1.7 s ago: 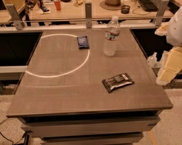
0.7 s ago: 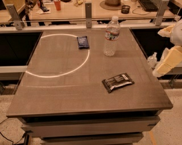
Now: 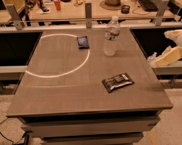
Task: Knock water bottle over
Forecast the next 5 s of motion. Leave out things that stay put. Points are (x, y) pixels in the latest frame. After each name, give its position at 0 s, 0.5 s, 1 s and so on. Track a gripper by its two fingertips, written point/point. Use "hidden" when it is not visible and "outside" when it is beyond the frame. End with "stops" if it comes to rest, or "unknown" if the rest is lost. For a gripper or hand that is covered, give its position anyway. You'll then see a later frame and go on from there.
clear plastic water bottle: (112, 37) (112, 37) (112, 37) (112, 37) (112, 37) (112, 37) (112, 37) (112, 37) (111, 36) (111, 36) (111, 33)
robot gripper: (152, 65)/(165, 34) (147, 59)/(167, 36) (143, 55)/(163, 35) (138, 53)/(156, 34) (136, 52)/(152, 34) (131, 49)/(145, 32) (124, 48)/(136, 31) (117, 47)/(126, 31) (111, 45)/(120, 32) (106, 43)/(114, 32) (104, 40)/(111, 30)

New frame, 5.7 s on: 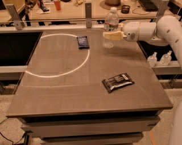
clear plastic water bottle: (111, 28) (112, 21) (116, 18) (117, 18) (117, 22) (117, 30) (119, 36) (122, 41) (121, 52) (121, 57) (121, 59)
robot gripper: (104, 35)/(111, 26) (106, 29)/(113, 19) (111, 26)/(117, 16) (111, 29)/(116, 15) (112, 34)/(113, 16) (114, 40)/(110, 27) (119, 44)/(111, 32) (124, 49)/(114, 38) (125, 59)/(114, 48) (126, 63)/(114, 54) (126, 64)/(113, 56)

